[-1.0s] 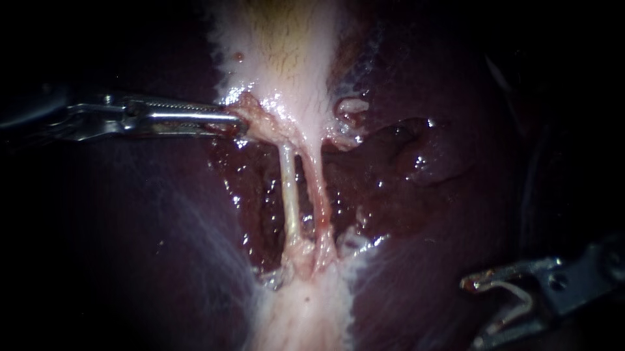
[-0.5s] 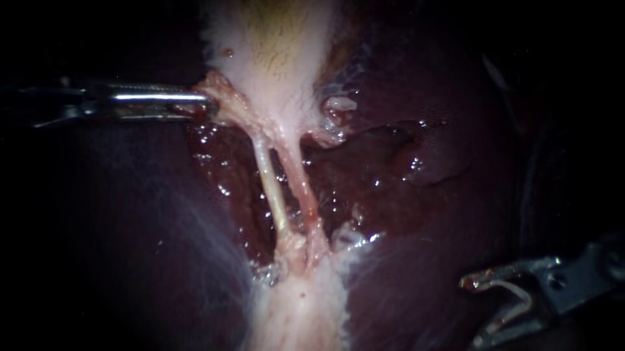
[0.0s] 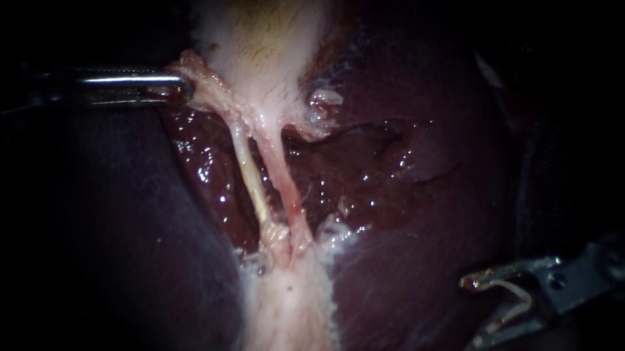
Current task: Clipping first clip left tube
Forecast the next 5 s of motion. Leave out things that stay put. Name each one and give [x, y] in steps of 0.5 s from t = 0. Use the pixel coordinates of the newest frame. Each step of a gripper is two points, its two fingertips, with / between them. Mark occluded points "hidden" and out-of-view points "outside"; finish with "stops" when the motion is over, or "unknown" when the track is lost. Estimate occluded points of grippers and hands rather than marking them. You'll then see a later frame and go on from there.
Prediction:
white surgical clip: [508, 304] [439, 280] [346, 233] [310, 208] [303, 207] [301, 207] [294, 205] [278, 213] [269, 237] [260, 262] [254, 269]
yellowish tube: [250, 175] [253, 177] [255, 178] [255, 178] [256, 180] [256, 180] [255, 179] [254, 182] [250, 187] [247, 193] [243, 201]
pink tube: [282, 182] [284, 183] [286, 184] [286, 184] [287, 185] [290, 184] [294, 182] [291, 184] [289, 187] [286, 191] [284, 195]
left gripper: [192, 86]/[189, 98] [196, 89]/[193, 101] [199, 90]/[196, 101] [201, 90]/[198, 102] [204, 90]/[201, 102] [206, 90]/[203, 101] [206, 90]/[203, 101] [207, 89]/[204, 100] stops
right gripper: [463, 283]/[473, 346] [394, 257]/[402, 320] [308, 211]/[309, 270] [278, 186]/[272, 242] [273, 187]/[267, 240] [273, 187]/[267, 239] [268, 186]/[262, 237] [253, 196]/[249, 246] [238, 222]/[241, 272] [224, 248]/[232, 298] [217, 254]/[225, 307]

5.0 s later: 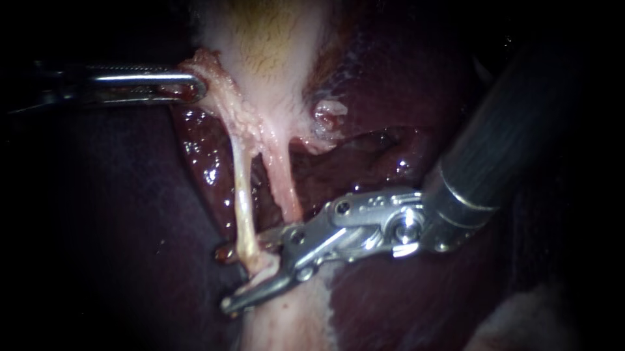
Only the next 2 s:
right gripper: [217, 254]/[225, 307] [215, 261]/[223, 310] [214, 264]/[220, 301] [213, 271]/[216, 286] [212, 271]/[214, 280]

